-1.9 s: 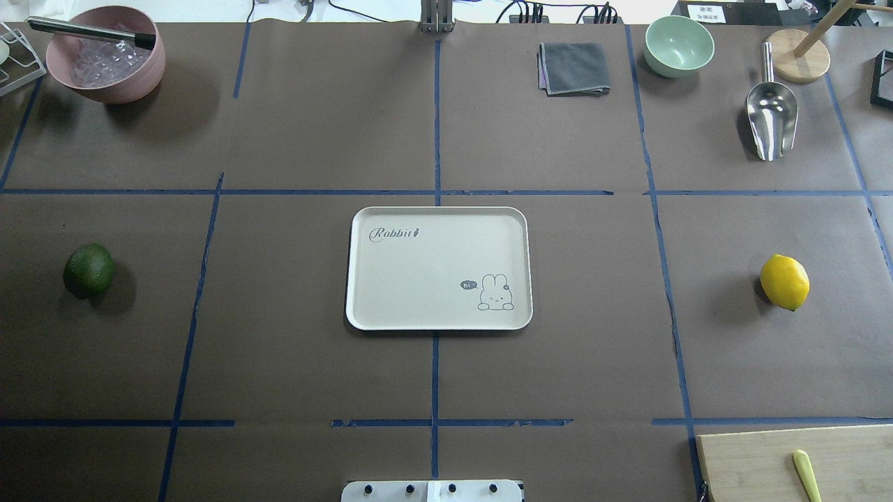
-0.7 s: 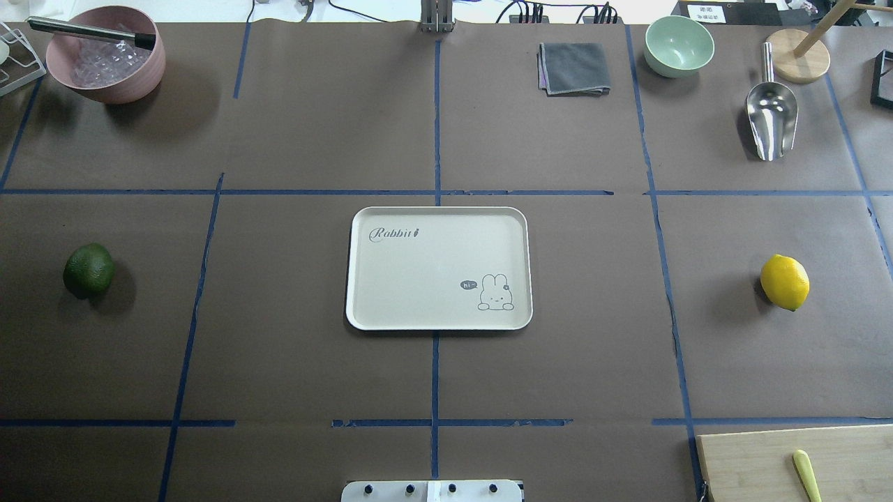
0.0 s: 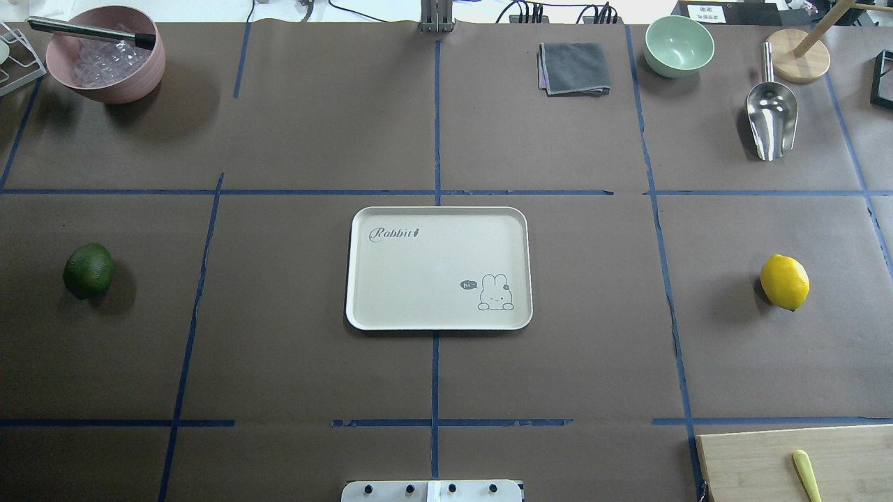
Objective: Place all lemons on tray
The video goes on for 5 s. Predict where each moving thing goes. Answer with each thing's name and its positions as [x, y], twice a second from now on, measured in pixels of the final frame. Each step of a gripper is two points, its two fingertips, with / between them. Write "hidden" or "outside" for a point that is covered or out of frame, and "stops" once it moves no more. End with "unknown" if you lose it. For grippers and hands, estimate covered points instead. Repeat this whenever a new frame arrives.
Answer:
yellow lemon: [784, 282] [784, 282] [784, 282] [784, 282] [784, 282] [784, 282] [784, 282] [720, 268] [608, 262] [506, 257] [480, 262]
robot's right gripper: outside [892, 220]/outside [815, 247]/[863, 245] [776, 267]/[825, 264] [770, 274]/[820, 270] [764, 281]/[814, 276] [759, 284]/[805, 279] [722, 270]/[754, 266] [585, 257]/[619, 260] [486, 252]/[522, 259] [464, 257]/[500, 264]

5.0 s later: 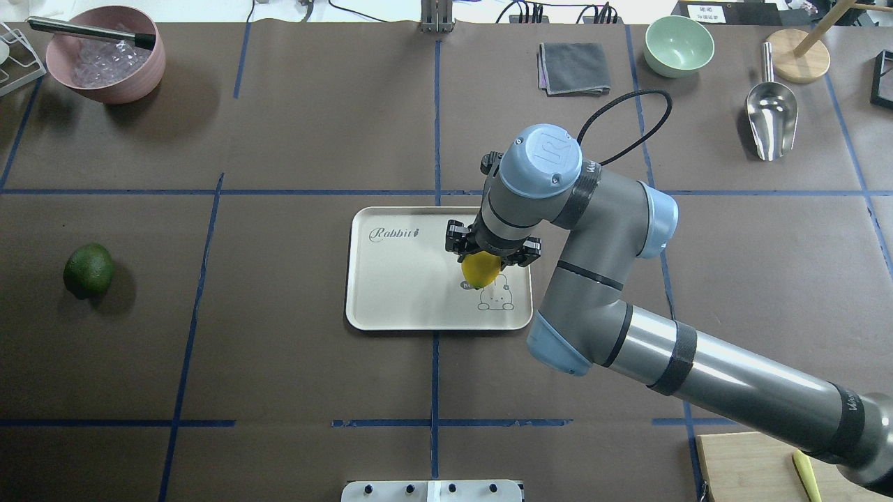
dark green lemon: [88, 271] [88, 271] [88, 271] [88, 271] [88, 271] [88, 271] [88, 271] [88, 271] [88, 271] [93, 269] [105, 264]
robot's left gripper: outside outside outside outside outside outside/[31, 244] [27, 249]/[77, 257] [49, 259]/[97, 266] [59, 266]/[106, 273] [72, 268]/[118, 276] [86, 270]/[123, 276]
robot's right gripper: [464, 257]/[500, 264] [462, 264]/[497, 271] [459, 270]/[498, 277] [453, 257]/[504, 266] [523, 222]/[578, 238] [619, 210]/[675, 223] [637, 215]/[693, 224] stops

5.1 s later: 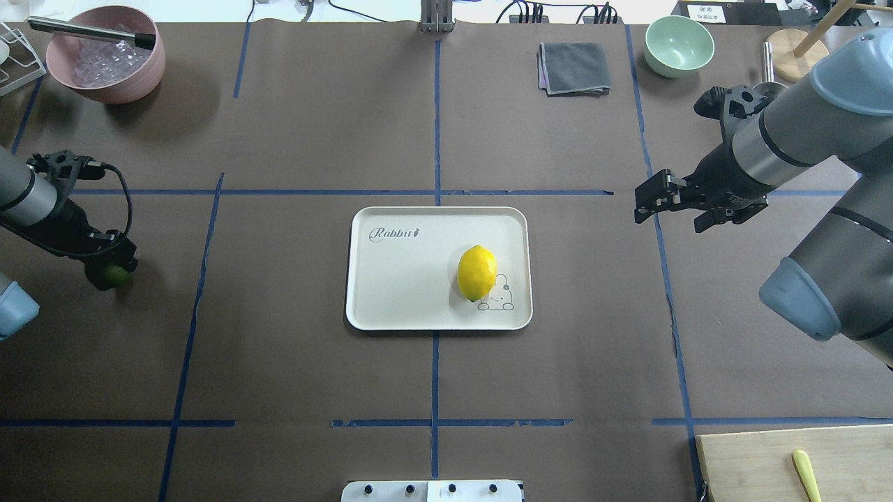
dark green lemon: [109, 262] [260, 242] [383, 265] [393, 272] stops
robot's left gripper: [105, 263]/[139, 266] [252, 244]/[287, 238] [368, 271]/[404, 265] [378, 281]/[415, 275] [379, 282]/[416, 277] [368, 273]/[419, 265] [274, 260]/[328, 257] [95, 241]/[148, 250] outside outside outside
robot's right gripper: [638, 218]/[693, 226] [643, 216]/[698, 224] [668, 215]/[723, 222] [671, 214]/[726, 221] [671, 213]/[726, 220] [677, 209]/[733, 216] [749, 196]/[805, 197] [836, 191]/[890, 187] outside outside outside

